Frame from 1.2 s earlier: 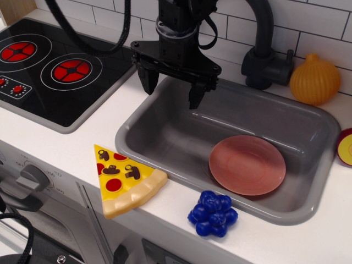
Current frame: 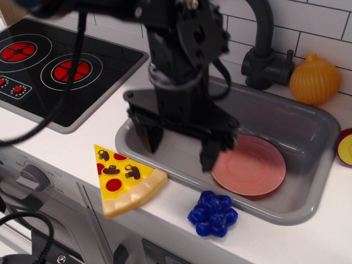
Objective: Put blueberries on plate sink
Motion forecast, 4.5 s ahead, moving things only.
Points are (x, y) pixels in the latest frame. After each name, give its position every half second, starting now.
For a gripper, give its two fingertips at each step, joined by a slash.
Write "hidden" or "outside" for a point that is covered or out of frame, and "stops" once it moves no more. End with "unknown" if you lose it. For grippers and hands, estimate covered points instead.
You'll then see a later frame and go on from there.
blue toy blueberry cluster: (213, 214) (213, 214) (213, 214) (213, 214) (212, 214) (215, 208) (222, 180) (226, 151) (229, 148) (240, 154)
black robot gripper: (152, 152)/(206, 171) (168, 173)/(224, 195) (185, 195)/(242, 219) (191, 206)/(245, 230) (189, 212)/(239, 234) (191, 208)/(240, 228) (197, 183)/(247, 197) (203, 156)/(250, 164) (210, 153)/(251, 158) (221, 159)/(260, 164)

